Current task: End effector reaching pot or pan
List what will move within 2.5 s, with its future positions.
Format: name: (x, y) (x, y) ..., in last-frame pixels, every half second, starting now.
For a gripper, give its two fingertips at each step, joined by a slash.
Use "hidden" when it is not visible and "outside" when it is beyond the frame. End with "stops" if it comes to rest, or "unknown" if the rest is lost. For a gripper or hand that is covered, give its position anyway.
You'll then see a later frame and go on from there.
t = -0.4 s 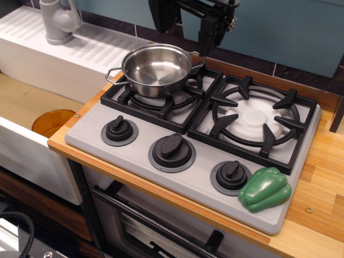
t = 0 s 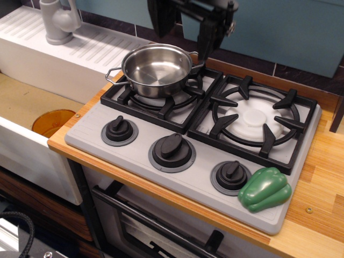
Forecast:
silver metal pot: (156, 70) (156, 70) (156, 70) (159, 71) (162, 71) (164, 71)
black robot gripper: (161, 37)/(202, 60) (210, 39)/(249, 59) (209, 48)/(244, 67) (199, 63)/(234, 83) (189, 78)/(223, 99) (182, 90)/(215, 112)

